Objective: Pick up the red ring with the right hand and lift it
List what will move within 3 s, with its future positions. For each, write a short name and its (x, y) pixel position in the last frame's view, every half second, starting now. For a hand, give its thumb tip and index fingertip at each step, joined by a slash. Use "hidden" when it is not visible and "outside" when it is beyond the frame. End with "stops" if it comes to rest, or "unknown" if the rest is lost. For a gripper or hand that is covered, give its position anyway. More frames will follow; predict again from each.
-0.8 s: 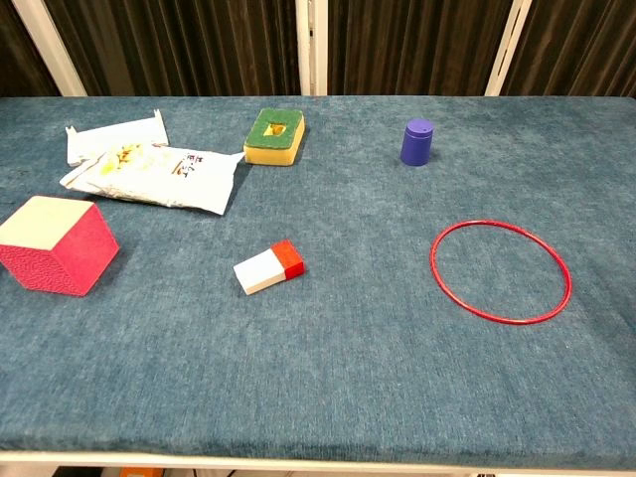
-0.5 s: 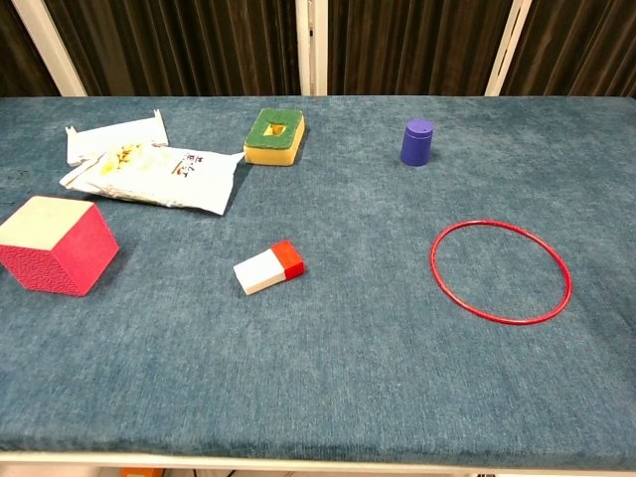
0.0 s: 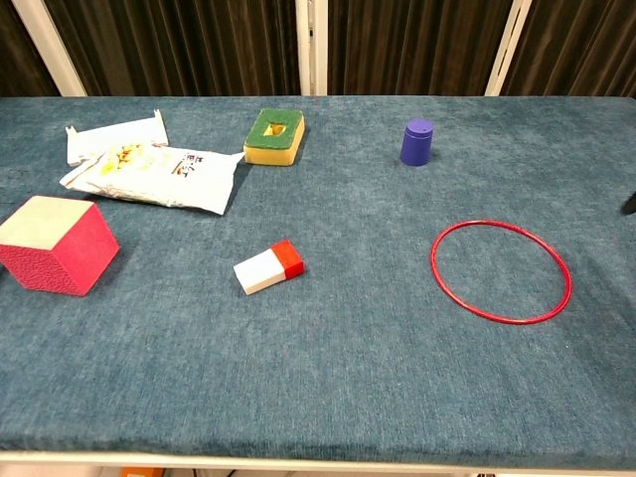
red ring: (501, 271) (501, 271) (503, 270) (508, 258) (523, 141) (480, 100) (426, 129)
right robot hand: outside (579, 314)/(559, 295) (572, 310)/(559, 298) (569, 293)/(563, 286) (583, 170)/(578, 161) (530, 118)/(524, 108) (479, 148)/(459, 89)

